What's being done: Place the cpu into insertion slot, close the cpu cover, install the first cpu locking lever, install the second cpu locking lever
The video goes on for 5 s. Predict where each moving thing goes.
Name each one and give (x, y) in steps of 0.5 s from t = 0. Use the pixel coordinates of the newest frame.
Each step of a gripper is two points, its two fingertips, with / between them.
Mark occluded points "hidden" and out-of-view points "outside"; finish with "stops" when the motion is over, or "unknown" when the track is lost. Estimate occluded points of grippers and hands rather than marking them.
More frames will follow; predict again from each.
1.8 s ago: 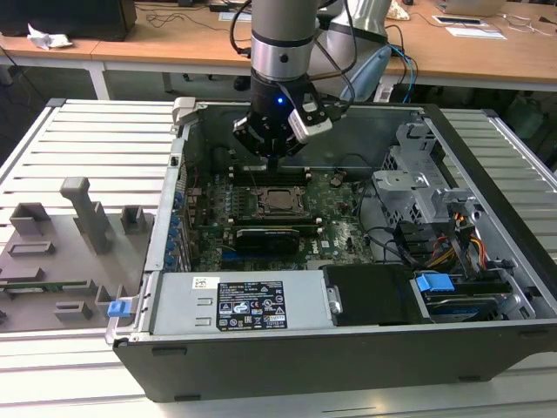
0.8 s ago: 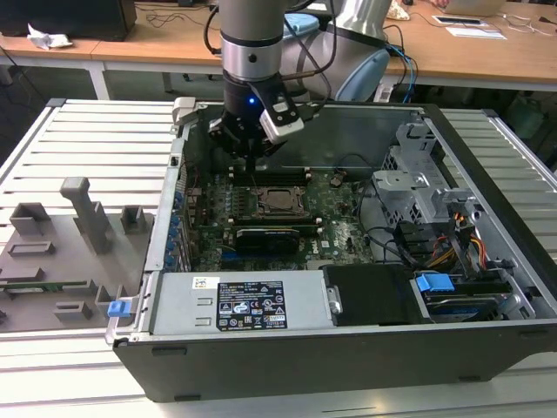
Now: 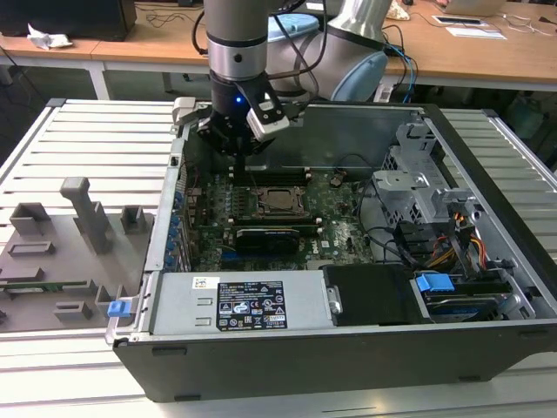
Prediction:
first metal CPU locking lever: (252, 177) (252, 177) (253, 177) (255, 177) (265, 178) (275, 179) stops
gripper: (240, 173)/(240, 173) (240, 169)/(240, 169) (240, 168)/(240, 168) (245, 168)/(245, 168) (256, 168)/(255, 168) (266, 169)/(266, 169) (267, 168)/(266, 168) (268, 170)/(267, 170) (272, 173)/(271, 174) (273, 175)/(273, 175) (277, 176)/(276, 176)

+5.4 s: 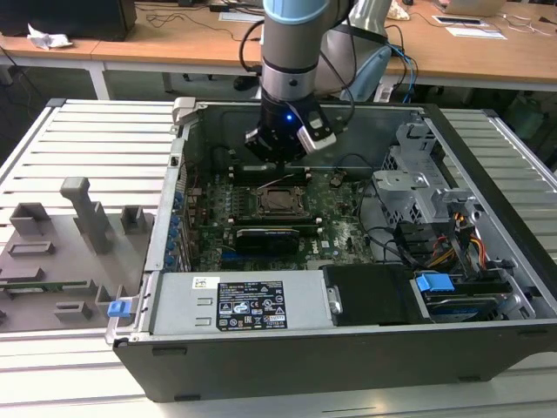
gripper: (279, 176)/(278, 176) (280, 177)/(280, 177) (283, 178)/(283, 178) (285, 180)/(285, 180) stops

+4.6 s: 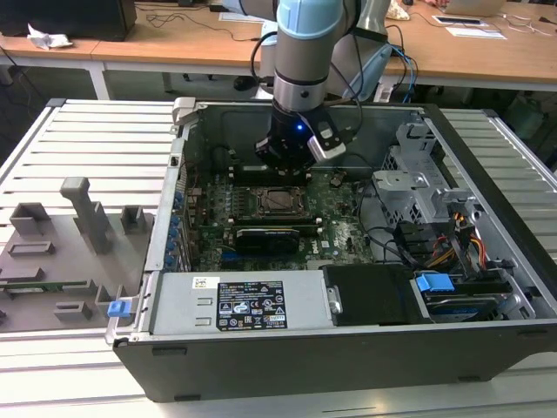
gripper: (287, 185)/(287, 185) (288, 184)/(287, 184) (288, 185)/(288, 185) (288, 186)/(288, 186) (288, 187)/(288, 187) (288, 186)/(288, 186) (290, 175)/(290, 175) (290, 177)/(290, 177) (291, 186)/(290, 186) (291, 192)/(291, 192) (292, 197)/(292, 197)

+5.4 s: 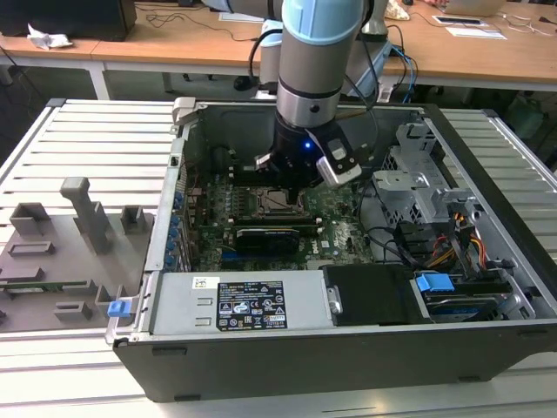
gripper: (292, 202)/(292, 202) (289, 205)/(288, 205) (283, 206)/(282, 206) (276, 207)/(276, 207) (270, 210)/(270, 210) (268, 210)/(268, 210) (267, 214)/(267, 214) (266, 214)/(266, 214) (264, 216)/(264, 216) (262, 217)/(262, 217) (260, 217)/(259, 217)

